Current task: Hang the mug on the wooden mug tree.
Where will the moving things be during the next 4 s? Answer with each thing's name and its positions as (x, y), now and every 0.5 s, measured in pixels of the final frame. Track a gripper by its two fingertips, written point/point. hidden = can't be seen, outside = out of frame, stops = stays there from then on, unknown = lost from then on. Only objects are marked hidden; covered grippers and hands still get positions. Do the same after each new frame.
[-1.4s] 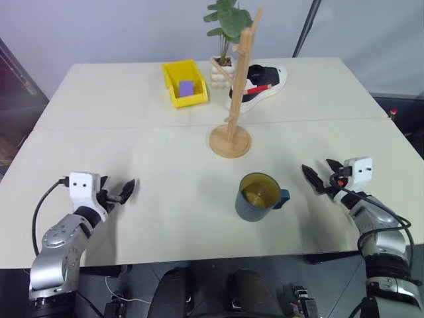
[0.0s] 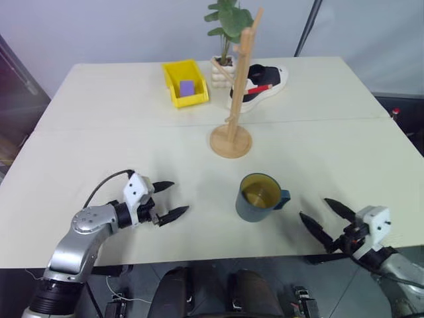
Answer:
blue mug with yellow interior: (260, 197) (260, 197) (257, 195) (254, 194) (257, 196) (259, 158) (263, 126) (256, 117) (250, 108)
left gripper: (175, 183)/(189, 206) (184, 187)/(196, 215) (188, 191)/(201, 220) (188, 190)/(201, 219) (189, 185)/(202, 213) (184, 170)/(200, 196) (180, 152)/(199, 175) (181, 142)/(201, 165) (183, 132)/(203, 155)
right gripper: (299, 212)/(324, 198) (278, 209)/(301, 191) (270, 204)/(292, 185) (268, 197)/(288, 176) (273, 183)/(282, 177) (276, 139)/(282, 136) (281, 107)/(286, 103) (273, 98)/(278, 94) (266, 89)/(270, 85)

